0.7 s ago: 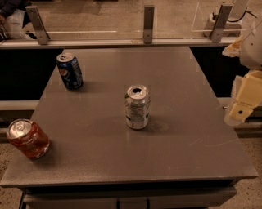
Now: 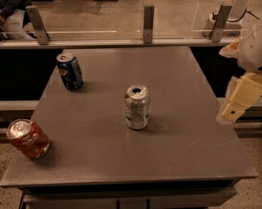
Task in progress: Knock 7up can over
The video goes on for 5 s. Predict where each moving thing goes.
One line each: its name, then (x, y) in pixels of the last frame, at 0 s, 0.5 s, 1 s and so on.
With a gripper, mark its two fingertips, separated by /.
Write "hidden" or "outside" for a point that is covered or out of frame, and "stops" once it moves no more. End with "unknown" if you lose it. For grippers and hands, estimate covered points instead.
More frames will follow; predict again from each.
silver 7up can: (138, 107) (138, 107) (138, 107) (138, 107) (138, 107) (138, 107) (138, 107) (138, 107) (138, 107) (137, 105) (141, 97)
robot gripper: (221, 121)/(220, 53) (197, 126)/(202, 66) (172, 131)/(184, 78) (163, 131)/(177, 79) (154, 131)/(170, 79) (144, 124)/(167, 72) (139, 125)/(160, 72) (138, 126)/(157, 73) (132, 123)/(149, 76) (125, 116)/(138, 84) (129, 104)/(138, 84)

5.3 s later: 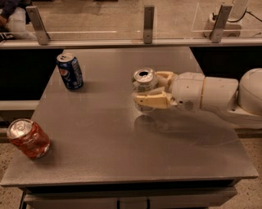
silver 7up can: (145, 90) (146, 70) (157, 74) (166, 91) (165, 96) (156, 104) (147, 112) stops
robot gripper: (133, 97)/(142, 78) (134, 81)/(142, 58) (147, 86)/(150, 64) (156, 102)/(157, 83) (155, 107)/(156, 88) (148, 117)/(149, 97) (141, 127)/(142, 106) (141, 132)/(142, 98) (141, 137)/(142, 91) (147, 140)/(147, 91) (166, 151)/(160, 92)

